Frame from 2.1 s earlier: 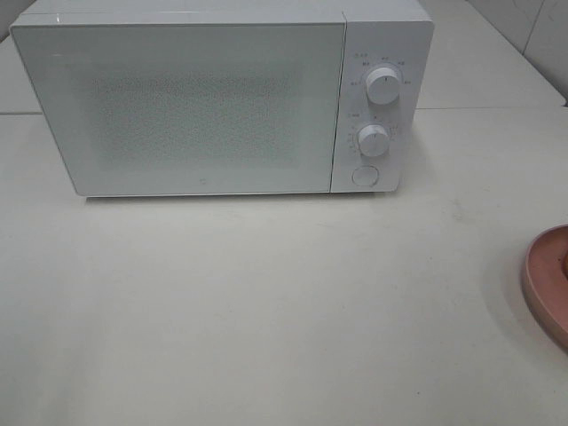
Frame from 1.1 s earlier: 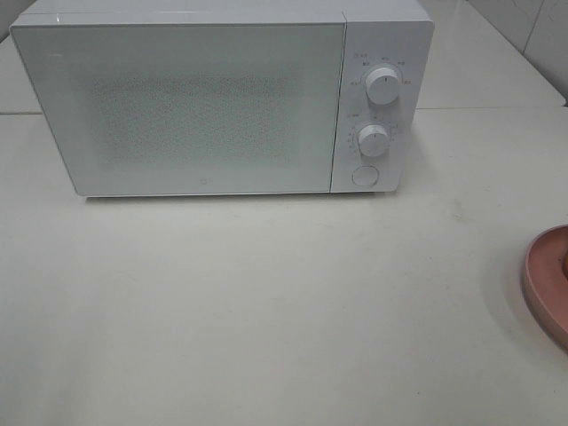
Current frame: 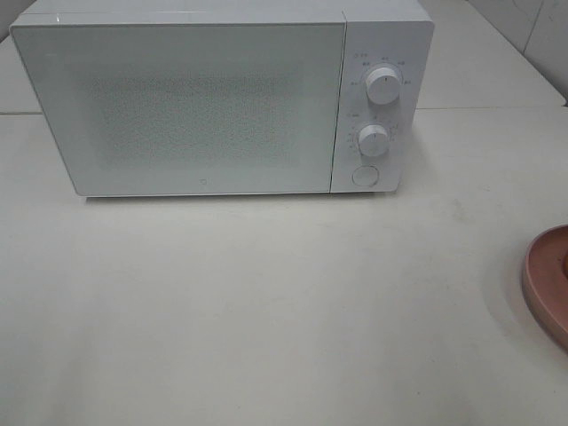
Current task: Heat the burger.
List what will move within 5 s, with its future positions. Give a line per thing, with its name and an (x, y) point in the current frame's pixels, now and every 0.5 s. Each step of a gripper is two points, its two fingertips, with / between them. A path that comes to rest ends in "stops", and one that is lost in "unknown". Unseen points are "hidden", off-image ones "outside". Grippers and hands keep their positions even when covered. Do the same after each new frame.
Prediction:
black robot gripper: outside (537, 111)/(543, 111) (486, 128)/(493, 127) (435, 144)/(442, 143) (408, 153)/(416, 152) (382, 163)/(391, 160) (388, 170)/(395, 169) (379, 195)/(379, 192) (370, 185)/(370, 181) (365, 181)/(365, 177) (364, 180)/(364, 176)

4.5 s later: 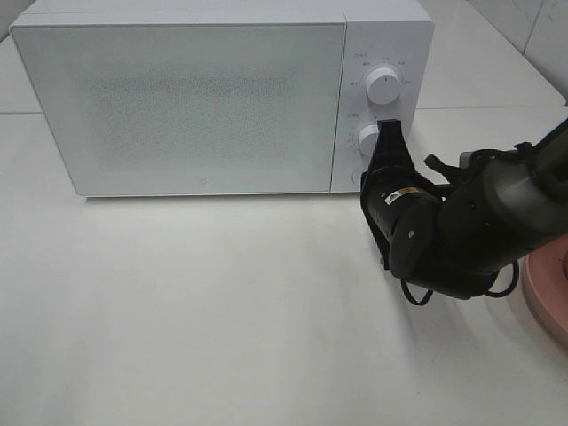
white microwave door: (189, 110) (189, 110) (189, 110) (189, 110) (189, 110) (170, 146) (117, 190) (80, 207) (75, 209) stops
black robot gripper: (365, 181)/(365, 177) (364, 180)/(364, 176) (363, 179)/(363, 175) (362, 177)/(362, 174) (361, 177)/(361, 173) (360, 177)/(360, 173) (360, 177)/(360, 173) (361, 176)/(361, 173) (360, 179)/(360, 175) (359, 185)/(359, 181) (366, 193)/(369, 190)

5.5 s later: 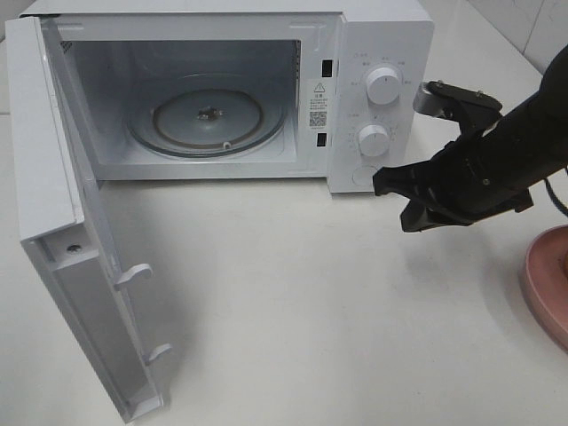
black robot gripper: (404, 227)/(409, 228) (448, 262)/(461, 264) (480, 279)/(514, 263) (499, 290)/(532, 271) (499, 309)/(529, 289) (504, 321)/(544, 303) (513, 330)/(558, 314) (533, 327)/(553, 313) (555, 323)/(563, 310) (562, 325)/(566, 312) (562, 317)/(566, 303)

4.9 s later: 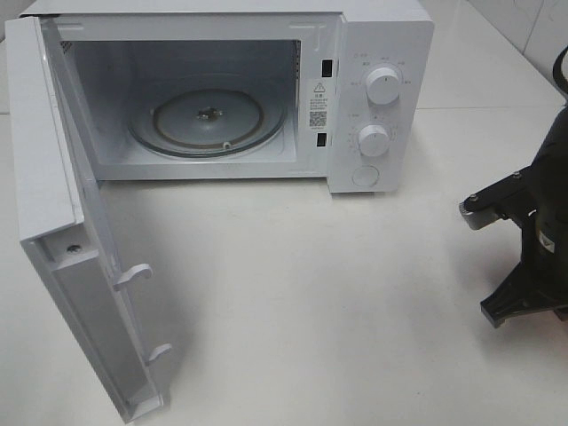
pink plate: hidden hidden (566, 248) (537, 254) (496, 260) (440, 266) (390, 263) (359, 246) (342, 226) (325, 210) (304, 200)
burger: hidden hidden hidden hidden (469, 207) (403, 223) (348, 228) (317, 220) (300, 202) (285, 184) (270, 172)
black robot gripper: (564, 319)/(566, 306) (557, 305)/(565, 292) (541, 288)/(550, 276) (515, 282)/(524, 269) (484, 274)/(491, 260) (444, 265)/(449, 247) (404, 256)/(408, 238) (380, 237)/(384, 219) (363, 207)/(369, 188) (352, 174)/(360, 156) (346, 153)/(354, 136)

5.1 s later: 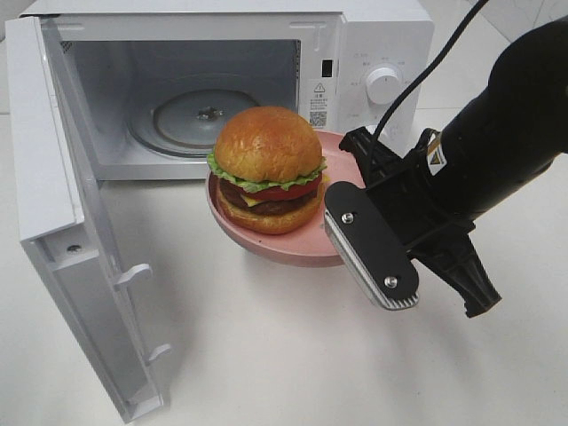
pink plate: (300, 198) (295, 188) (264, 176) (234, 163) (214, 152) (206, 139) (201, 124) (201, 104) (202, 102) (200, 109) (200, 113)
burger: (267, 170) (264, 162) (233, 150) (205, 137) (187, 127) (178, 113) (172, 96) (173, 77) (175, 76) (175, 84) (176, 90)
black robot gripper: (344, 150)/(353, 133) (338, 146)/(347, 130) (302, 136)/(310, 120) (267, 125)/(274, 110) (243, 115)/(249, 101) (231, 113)/(237, 99) (225, 114)/(230, 102) (219, 109)/(223, 97) (218, 109)/(222, 97) (218, 116)/(221, 104) (209, 148)/(224, 95)

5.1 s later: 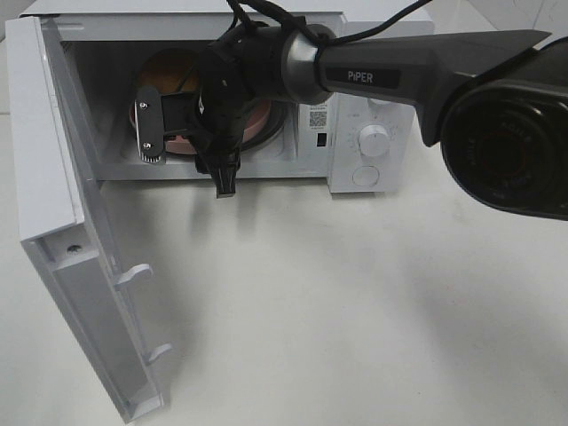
black robot gripper: (207, 155)/(225, 93) (214, 174)/(226, 73) (236, 192)/(241, 69) (266, 207)/(275, 75) (306, 219)/(321, 87) (345, 232)/(368, 100) (432, 247)/(469, 112) (499, 257)/(546, 120) outside outside outside

